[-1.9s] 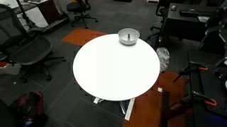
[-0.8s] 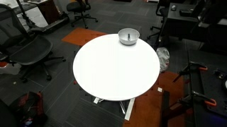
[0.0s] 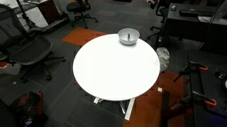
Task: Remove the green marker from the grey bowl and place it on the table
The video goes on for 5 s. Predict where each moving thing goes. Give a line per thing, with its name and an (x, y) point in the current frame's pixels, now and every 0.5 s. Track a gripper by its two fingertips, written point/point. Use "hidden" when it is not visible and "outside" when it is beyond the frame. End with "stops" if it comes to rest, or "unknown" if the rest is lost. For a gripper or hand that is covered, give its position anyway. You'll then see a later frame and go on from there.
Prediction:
gripper: (166, 2)/(152, 7) (157, 13)/(142, 15) (150, 17)/(135, 16) (149, 18)/(134, 16) (150, 23)/(136, 23) (144, 28)/(132, 27) (139, 31)/(128, 31) (136, 34)/(125, 33) (135, 36)/(125, 36) (134, 38)/(124, 37) (131, 39)/(127, 39)

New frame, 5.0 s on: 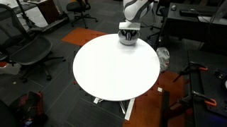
green marker: (129, 37) (128, 37) (129, 30) (127, 27) (123, 39) (119, 53) (115, 64) (113, 69) (113, 71) (115, 71) (116, 70)
gripper: (131, 39)/(127, 39) (130, 39)/(127, 39) (131, 30)/(128, 30) (129, 28)/(126, 28) (124, 39)/(121, 39) (119, 54)/(116, 54) (115, 64)/(112, 65) (114, 67)/(111, 68) (114, 67)/(110, 68) (116, 65)/(105, 68) (120, 59)/(107, 63)

